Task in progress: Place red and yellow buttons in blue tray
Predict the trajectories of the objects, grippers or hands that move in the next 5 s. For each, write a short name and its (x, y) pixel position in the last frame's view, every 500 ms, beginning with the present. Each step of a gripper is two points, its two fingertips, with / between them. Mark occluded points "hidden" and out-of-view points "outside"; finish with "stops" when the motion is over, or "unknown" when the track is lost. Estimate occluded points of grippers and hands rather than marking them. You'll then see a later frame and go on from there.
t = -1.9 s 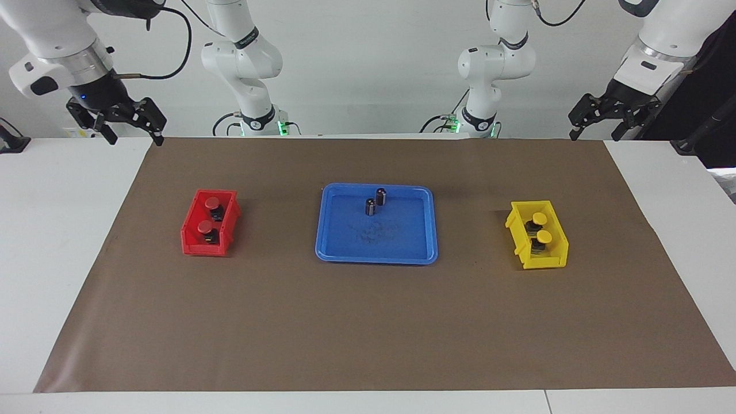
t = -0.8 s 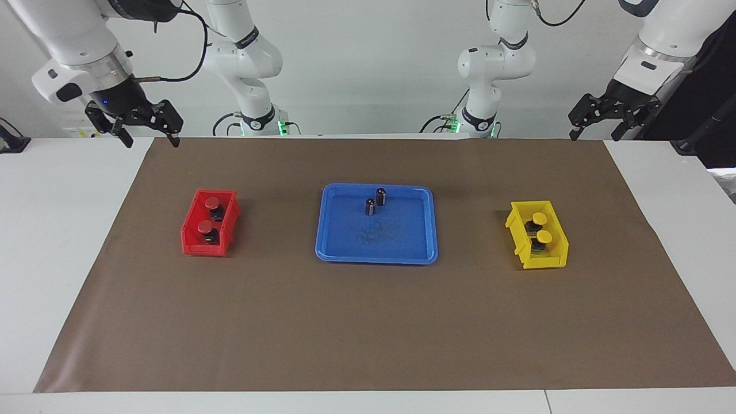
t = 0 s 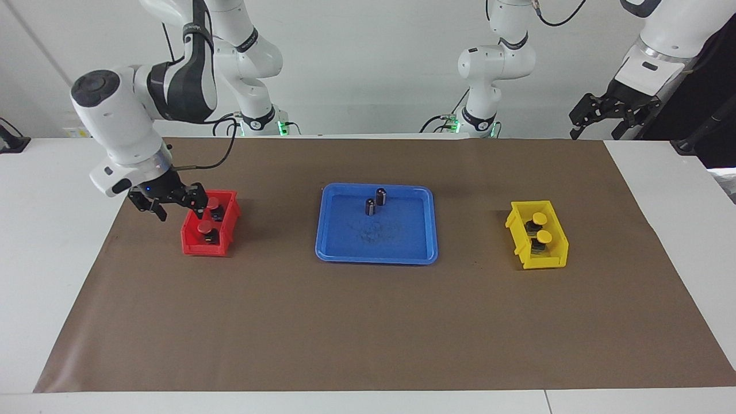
red button: (208, 232) (208, 232) (208, 232) (208, 232) (208, 232) (208, 232) (207, 231) (215, 220) (320, 218) (353, 226) (371, 231)
robot's left gripper: (575, 137)/(614, 137) (580, 137)/(618, 136) (577, 137)/(615, 136) (575, 136)/(613, 136) (576, 135)/(614, 134) (577, 135)/(615, 135) (579, 138)/(617, 137) (564, 186)/(598, 185) (543, 229)/(566, 228) (538, 235)/(559, 234) (535, 238)/(556, 237)
robot's right gripper: (163, 215)/(198, 213) (183, 232)/(213, 231) (190, 230)/(216, 230) (190, 230)/(214, 230) (193, 229)/(216, 229) (196, 230)/(215, 229) (200, 230)/(214, 230) (205, 215)/(222, 215) (315, 215)/(332, 215) (372, 227)/(386, 228) (364, 228)/(377, 229)

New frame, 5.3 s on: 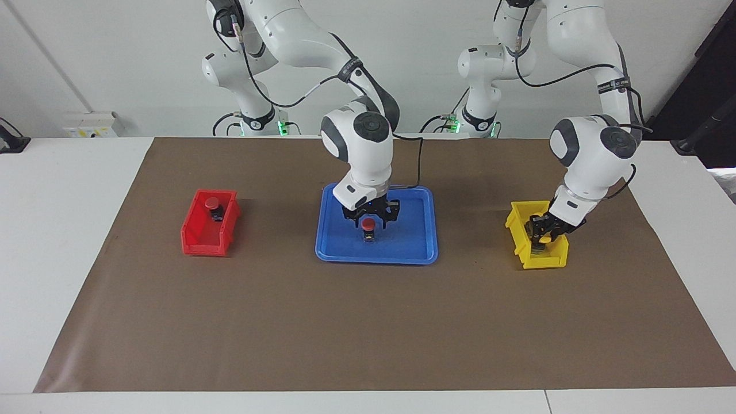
red button: (214, 208) (214, 208) (214, 208) (214, 208) (214, 208) (214, 208) (214, 208) (209, 206) (270, 205) (329, 220) (338, 229)
yellow button: (541, 241) (549, 234) (516, 225) (428, 228) (396, 236) stops
robot's left gripper: (536, 241)/(551, 240) (545, 231)/(559, 230) (532, 221)/(547, 220) (414, 225)/(428, 226) (390, 235)/(404, 236) (391, 232)/(405, 233) (387, 229)/(407, 230) (417, 204)/(447, 205) (538, 171)/(577, 173) (572, 159)/(611, 162) (560, 177)/(595, 177)
robot's right gripper: (357, 226)/(382, 227) (250, 210)/(279, 210) (201, 196)/(225, 194) (199, 205)/(221, 202) (198, 209)/(220, 207) (202, 209)/(222, 207) (207, 208)/(222, 206) (203, 206)/(218, 204) (249, 201)/(266, 200) (339, 219)/(353, 219) (331, 228)/(345, 228)

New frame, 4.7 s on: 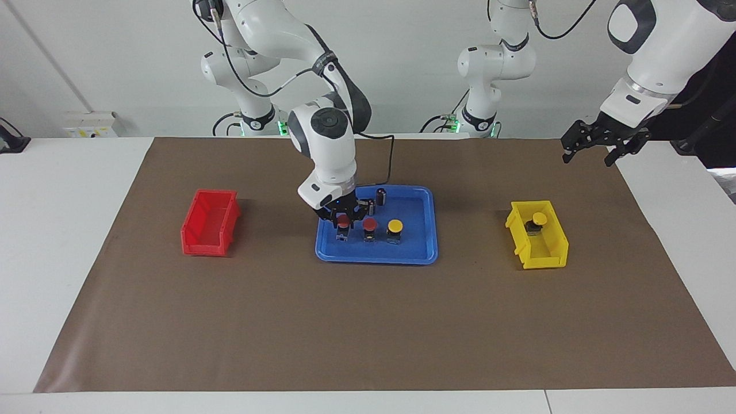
yellow button: (536, 223) (536, 223) (536, 223) (536, 223) (536, 223) (536, 223) (536, 223) (536, 223) (545, 206) (489, 215) (435, 228)
robot's left gripper: (568, 160)/(607, 163) (554, 185)/(585, 184) (537, 202)/(563, 201) (530, 216)/(555, 215) (530, 222)/(553, 220) (531, 221)/(553, 220) (532, 223)/(553, 222) (529, 225)/(549, 224) (545, 207)/(559, 207) (466, 216)/(481, 216) (425, 230)/(439, 229)
robot's right gripper: (336, 226)/(351, 226) (330, 228)/(344, 228) (309, 226)/(342, 226) (216, 188)/(256, 190) (120, 153)/(166, 154) (109, 151)/(152, 154) (111, 150)/(154, 154) (115, 153)/(158, 155) stops

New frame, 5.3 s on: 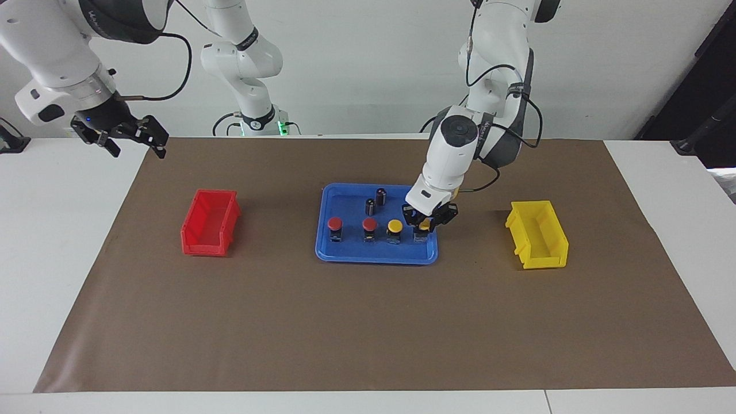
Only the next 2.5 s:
robot's left gripper: (415, 231)/(429, 231) (413, 238)/(426, 238) (411, 238)/(431, 237) (470, 198)/(506, 195) (581, 134)/(617, 132) (578, 111)/(615, 111)

